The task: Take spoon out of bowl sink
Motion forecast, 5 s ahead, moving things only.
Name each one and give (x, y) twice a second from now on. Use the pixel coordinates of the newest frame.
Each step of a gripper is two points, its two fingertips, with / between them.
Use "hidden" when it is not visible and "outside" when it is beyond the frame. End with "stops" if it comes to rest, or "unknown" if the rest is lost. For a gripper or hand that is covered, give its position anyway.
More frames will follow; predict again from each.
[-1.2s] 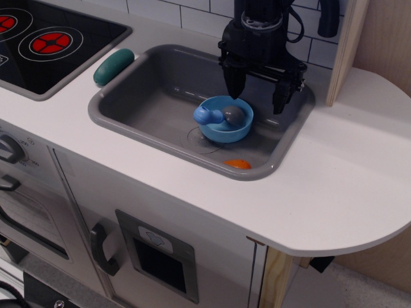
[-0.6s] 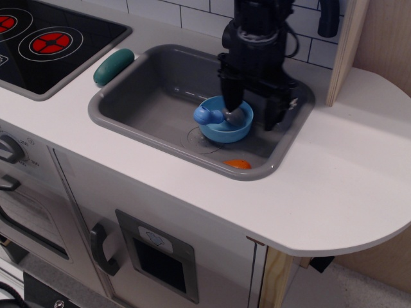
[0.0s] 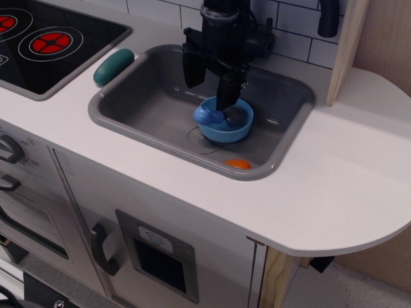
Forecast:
gray spoon with blue handle: (219, 116) (219, 116) (218, 116) (222, 113) (227, 109) (226, 104) (202, 100) (177, 96) (168, 115) (167, 129) (175, 118)
light blue bowl: (225, 119) (225, 119) (225, 119) (229, 120) (235, 120) stops
black robot gripper: (191, 87)/(220, 109) (192, 104)/(220, 128) (188, 106)/(216, 130) (192, 107)/(216, 127) (201, 106)/(220, 120) (203, 105)/(218, 114) (180, 103)/(196, 111) (157, 100)/(173, 108) (143, 118)/(163, 126) (136, 129)/(166, 140) (137, 108)/(176, 120)

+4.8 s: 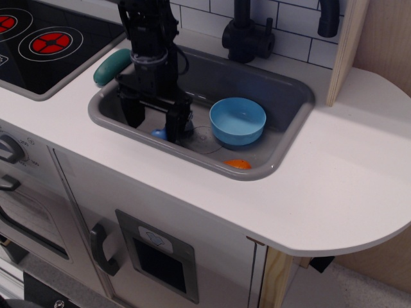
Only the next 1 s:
black robot gripper: (133, 127)/(171, 142) (138, 103)/(177, 116) (143, 98)/(182, 110)

